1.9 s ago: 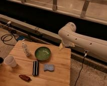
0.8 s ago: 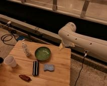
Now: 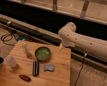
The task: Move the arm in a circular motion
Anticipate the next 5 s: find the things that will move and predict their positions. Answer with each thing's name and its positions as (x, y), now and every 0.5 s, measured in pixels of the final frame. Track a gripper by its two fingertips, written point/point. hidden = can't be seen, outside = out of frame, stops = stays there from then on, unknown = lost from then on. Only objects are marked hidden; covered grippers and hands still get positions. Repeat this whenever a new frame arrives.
robot's right gripper: (60, 50)/(72, 46) (60, 46)/(71, 42) (52, 40)/(62, 35) (44, 44)/(53, 36) (41, 54)/(51, 46) (46, 60)/(56, 51) (54, 53)/(65, 46) (58, 43)/(68, 37) (55, 40)/(64, 33) (53, 40)/(61, 33) (54, 41)/(62, 34)

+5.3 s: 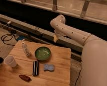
robot's right gripper: (55, 42)/(64, 36) (50, 40)/(58, 34) (38, 42)/(45, 34) (34, 49)/(42, 40) (45, 52)/(54, 44) (57, 47)/(66, 41) (58, 39)/(66, 33) (50, 37)/(58, 30) (45, 41)/(53, 34) (45, 53)/(54, 44) (51, 58)/(61, 50)

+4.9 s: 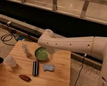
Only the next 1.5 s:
robot's right gripper: (51, 59)/(60, 50) (56, 53)/(65, 46) (57, 44)/(66, 37) (54, 42)/(62, 34)

